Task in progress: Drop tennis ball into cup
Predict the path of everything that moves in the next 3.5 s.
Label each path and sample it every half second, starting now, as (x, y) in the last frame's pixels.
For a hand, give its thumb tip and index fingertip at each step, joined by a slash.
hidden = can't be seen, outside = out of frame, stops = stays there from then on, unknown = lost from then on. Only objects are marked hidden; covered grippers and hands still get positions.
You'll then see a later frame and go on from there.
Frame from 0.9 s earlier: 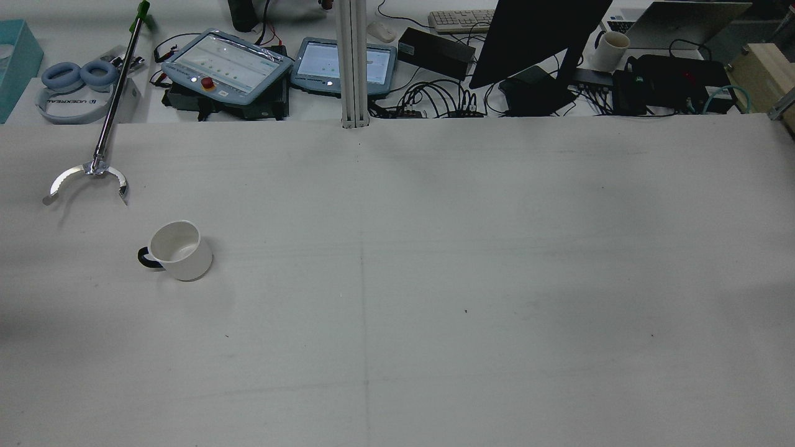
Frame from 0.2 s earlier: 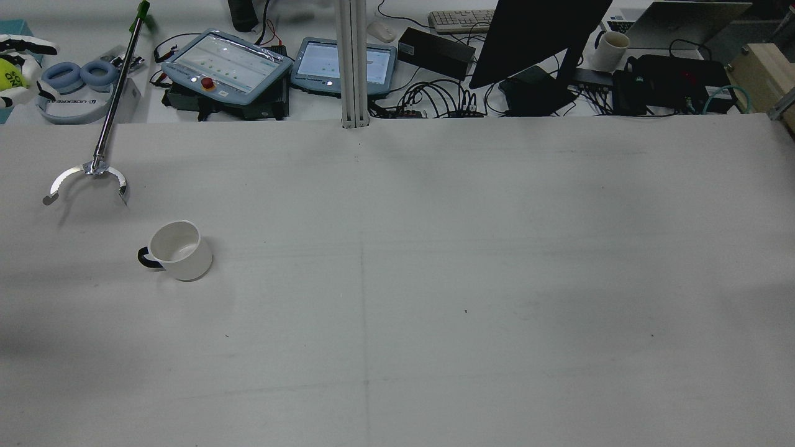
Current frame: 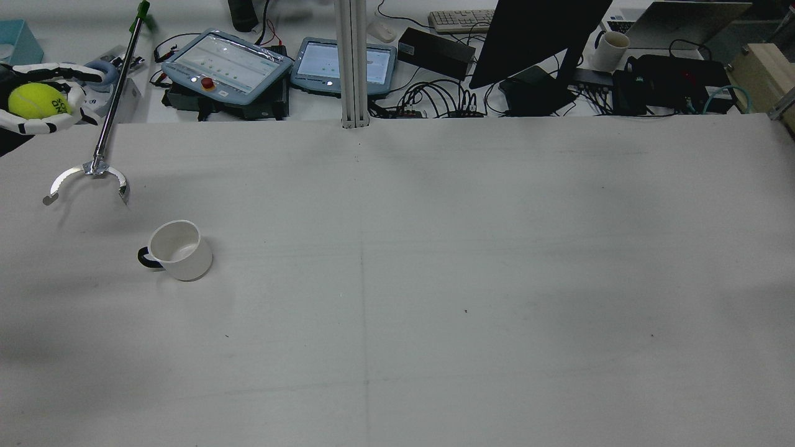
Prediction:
yellow tennis ball: (38, 104) (101, 151) (134, 177) (141, 186) (158, 215) (175, 245) (178, 252) (178, 251)
five-fingered robot hand: (72, 119)/(104, 77) (130, 165)/(160, 125) (161, 189)/(184, 139) (162, 188)/(175, 119) (156, 175)/(162, 102) (149, 162)/(150, 85) (98, 120)/(90, 46) (31, 68)/(15, 0)

